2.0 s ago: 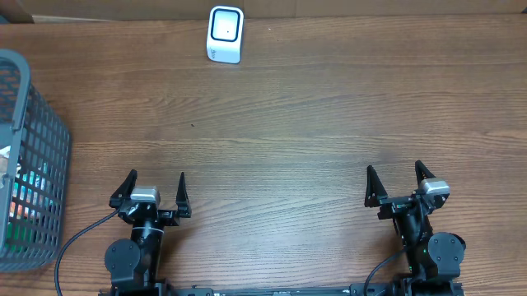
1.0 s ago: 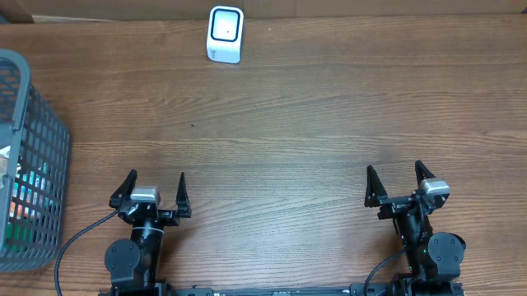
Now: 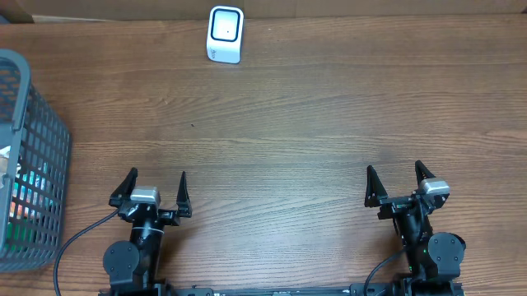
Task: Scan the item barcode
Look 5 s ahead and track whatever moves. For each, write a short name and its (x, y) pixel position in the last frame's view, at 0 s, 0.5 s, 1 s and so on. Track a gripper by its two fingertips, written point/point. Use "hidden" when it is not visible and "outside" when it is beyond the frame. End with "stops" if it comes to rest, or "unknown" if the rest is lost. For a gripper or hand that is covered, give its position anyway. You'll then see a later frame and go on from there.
robot's left gripper: (136, 170)/(182, 173) (129, 165)/(178, 168) (133, 141)/(179, 144) (127, 106)/(174, 106) (57, 118)/(103, 93) outside outside outside/(10, 214) (2, 253)/(20, 214) (9, 255)/(26, 220) (7, 252)/(20, 222)

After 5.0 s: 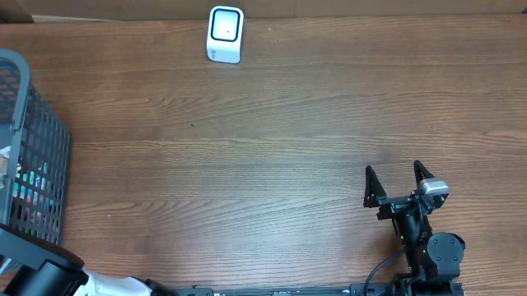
jar with green lid: hidden hidden hidden hidden hidden hidden hidden (116, 51) (226, 117) (238, 153) (242, 159)
robot's left gripper: (7, 252)/(20, 222) (12, 240)/(29, 202) (9, 252)/(31, 209) (7, 256)/(27, 212) (21, 251)/(33, 224) outside/(4, 212) outside (103, 67)/(134, 50) (212, 118)/(240, 114) (226, 156)/(250, 153) (222, 162)/(260, 158)

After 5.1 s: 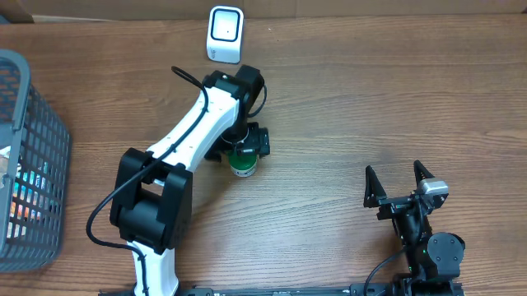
small orange packet: (21, 211) (21, 211) (21, 211) (21, 211) (21, 211) (21, 211) hidden hidden (67, 85) (170, 124) (213, 158)
robot's left gripper: (221, 160)/(260, 156) (182, 102)/(228, 90) outside/(17, 91) outside (7, 225)/(20, 186) (22, 224)/(37, 193) (33, 214)/(34, 213) outside (96, 78)/(97, 78) (206, 120)/(207, 120) (215, 159)/(215, 159)

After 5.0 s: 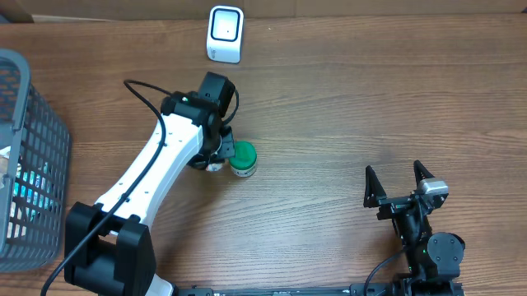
small orange packet: (212, 157) (216, 169) (219, 173) stops
robot's left gripper: (215, 158)/(215, 158) (199, 167)/(231, 160) (180, 133)/(219, 124) (124, 101)/(171, 87) (45, 112)/(92, 83) outside/(15, 88) outside outside/(2, 161) (15, 212)/(36, 173) (34, 206)/(48, 182) (40, 198)/(44, 191)

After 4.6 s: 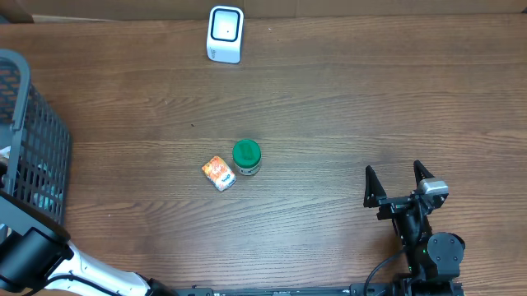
small teal and white pack: hidden hidden hidden (97, 66) hidden (228, 140) stops
teal soft pouch: (32, 196) (32, 196) hidden hidden (32, 196) (32, 196) (32, 196) (32, 196) (36, 196) (40, 196) (31, 169)
robot's left gripper: (35, 203)/(47, 184) (33, 195)/(37, 189) outside (145, 102)/(153, 99) (208, 141)/(215, 140) (205, 151)/(231, 143) (68, 102)/(104, 77) outside/(10, 139) (18, 199)/(38, 164) (47, 212)/(63, 188) (50, 201)/(51, 199)

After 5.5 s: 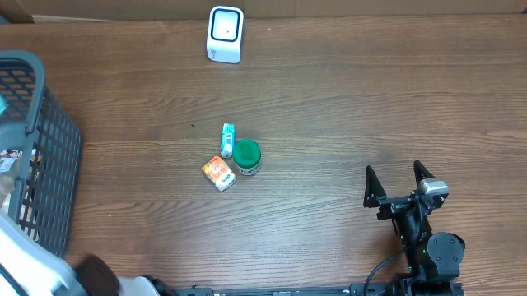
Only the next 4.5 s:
teal soft pouch: (2, 104) (154, 115) (195, 160) (191, 160) stops
robot's left gripper: outside (186, 128)/(188, 127) (197, 168)/(215, 165) (180, 140)/(212, 134) (126, 83)/(176, 67) outside/(10, 53) outside outside/(28, 165) outside/(26, 177) outside/(31, 181)

